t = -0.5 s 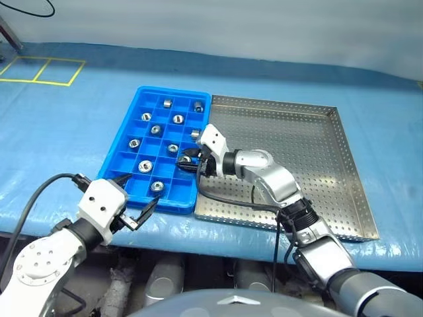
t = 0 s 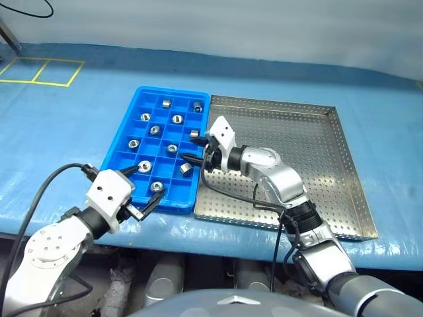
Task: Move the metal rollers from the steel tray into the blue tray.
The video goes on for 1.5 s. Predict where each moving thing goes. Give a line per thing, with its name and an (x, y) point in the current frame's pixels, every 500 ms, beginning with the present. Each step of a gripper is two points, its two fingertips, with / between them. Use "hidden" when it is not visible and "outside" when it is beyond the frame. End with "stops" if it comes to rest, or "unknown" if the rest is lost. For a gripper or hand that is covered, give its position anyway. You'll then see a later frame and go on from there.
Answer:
metal roller: (186, 169) (181, 170) (175, 171) (171, 172)
left gripper: (140, 166)/(167, 188) (153, 151)/(179, 171) (163, 145)/(186, 166) (171, 141)/(192, 161)
right gripper: (189, 139)/(180, 155) (220, 129)/(206, 145) (245, 128)/(227, 145) (264, 129)/(243, 147)

